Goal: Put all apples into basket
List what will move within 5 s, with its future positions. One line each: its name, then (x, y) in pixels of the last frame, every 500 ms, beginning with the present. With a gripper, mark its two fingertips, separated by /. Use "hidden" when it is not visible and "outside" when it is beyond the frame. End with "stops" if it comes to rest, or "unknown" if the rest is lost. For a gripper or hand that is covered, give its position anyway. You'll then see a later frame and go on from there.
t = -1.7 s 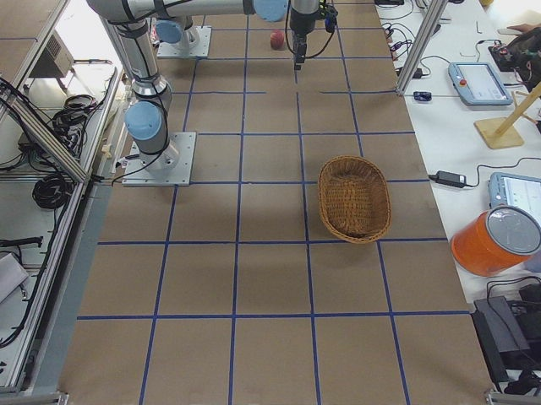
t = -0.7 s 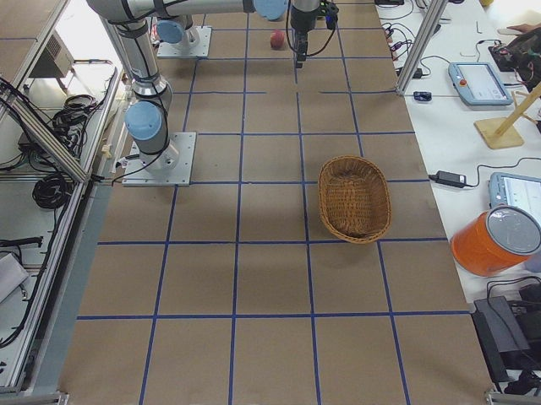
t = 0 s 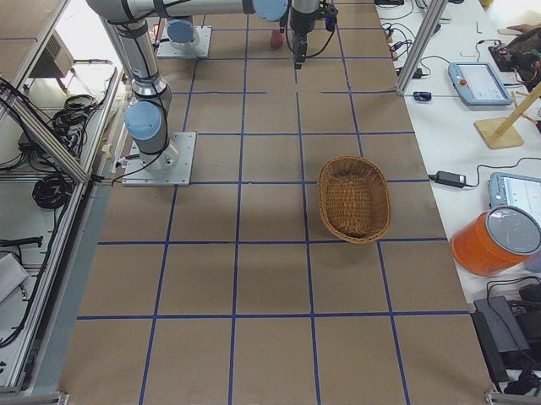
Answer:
red apple: (276, 40) (278, 39) (279, 39) (284, 58) (288, 80) (290, 85) (293, 90) stops
robot's left gripper: (285, 21)/(283, 30) (280, 34)/(277, 43) (279, 36)/(279, 44) (287, 51)/(292, 59) (288, 81)/(295, 88) (295, 80)/(303, 89) (304, 49)/(311, 58) (300, 4)/(301, 15) outside outside/(275, 6) (277, 7)/(274, 16)
robot's right gripper: (297, 51)/(298, 68) (299, 50)/(299, 68) (298, 52)/(299, 69) (300, 51)/(301, 68) (301, 53)/(302, 71) (302, 63)/(303, 80) (303, 67)/(304, 84) (309, 63)/(312, 79) (304, 66)/(306, 80) (298, 75)/(301, 88) (297, 79)/(299, 92)

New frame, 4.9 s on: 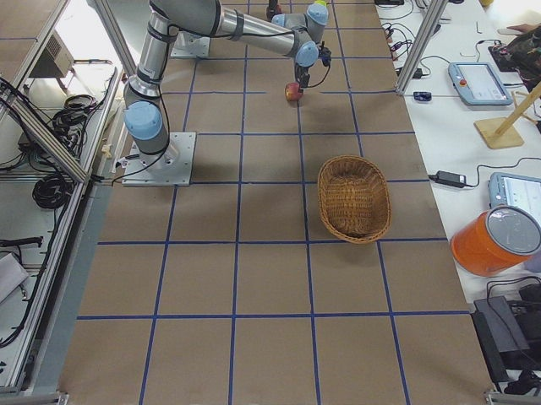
red apple: (293, 91) (296, 90) (298, 89) (302, 92) (313, 129) (325, 166) (337, 198) (349, 217) (355, 226) stops
dark purple-red apple: (274, 12) (279, 14) (283, 16) (287, 21) (288, 45) (288, 70) (288, 88) stops
robot's left gripper: (276, 6)/(274, 15) (279, 8)/(277, 15) (288, 3)/(287, 11) (291, 18)/(294, 26) (287, 59)/(296, 65) (285, 75)/(294, 81) (292, 72)/(303, 79) (305, 41)/(315, 48) (314, 5)/(317, 13) outside/(314, 1) outside/(316, 7)
robot's right gripper: (297, 78)/(300, 92) (294, 83)/(296, 96) (293, 87)/(295, 98) (303, 84)/(304, 96) (324, 108)/(324, 121) (332, 151)/(333, 167) (337, 194)/(339, 210) (348, 207)/(350, 224) (349, 199)/(352, 219) (346, 150)/(347, 168) (322, 94)/(323, 110)

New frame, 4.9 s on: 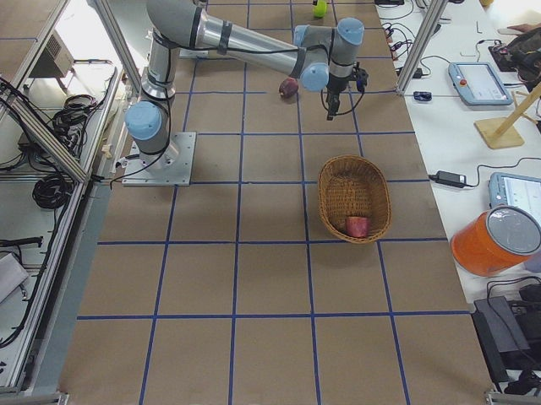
dark purple-red apple: (288, 88) (288, 88) (288, 88) (288, 88) (289, 88) (298, 90) (311, 94) (323, 135) (335, 177) (339, 194) (338, 198)
green apple: (320, 8) (316, 6) (313, 4) (309, 4) (296, 11) hidden hidden hidden (293, 85) stops
robot's left gripper: outside/(316, 5) (320, 3)/(316, 12) (321, 4)/(318, 12) outside/(306, 6) (293, 6)/(296, 14) (287, 22)/(293, 30) (284, 36)/(292, 44) (287, 67)/(297, 74) (290, 80)/(300, 87) (293, 60)/(303, 67) (285, 7)/(290, 18)
robot's right gripper: (329, 104)/(329, 120) (301, 75)/(305, 89) (287, 72)/(295, 86) (281, 73)/(291, 86) (285, 80)/(295, 92) (290, 85)/(298, 95) (310, 88)/(316, 100) (340, 125)/(343, 140) (342, 176)/(344, 192) (344, 198)/(347, 215) (351, 188)/(354, 208)

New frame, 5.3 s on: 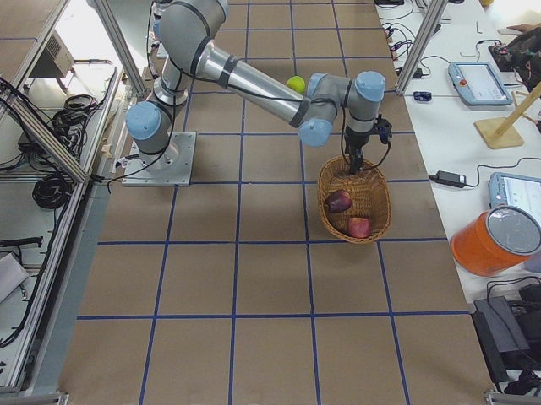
green apple: (295, 86) (295, 86) (295, 86) (295, 86) (295, 86) (296, 86) (306, 87) (315, 88) (325, 104) (337, 133) (348, 163)
robot's right gripper: (348, 155)/(352, 174) (326, 99)/(334, 114) (301, 73)/(313, 85) (291, 76)/(302, 89) (290, 76)/(301, 89) (291, 78)/(303, 91) (291, 79)/(302, 90) (303, 77)/(313, 88) (339, 101)/(346, 116) (348, 147)/(353, 164) (351, 161)/(354, 178)

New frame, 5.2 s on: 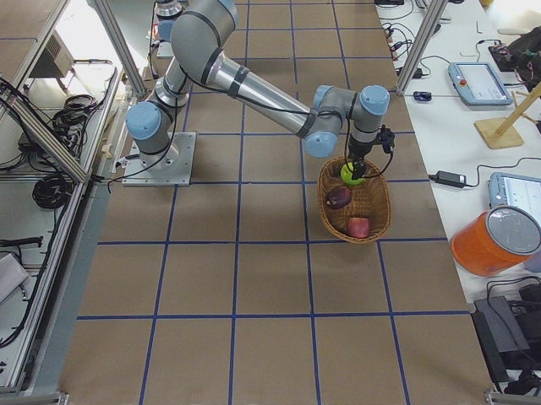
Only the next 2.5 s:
robot's right gripper: (351, 159)/(354, 179) (350, 139)/(351, 158) (332, 88)/(331, 106) (302, 53)/(299, 69) (284, 51)/(281, 67) (283, 50)/(279, 67)

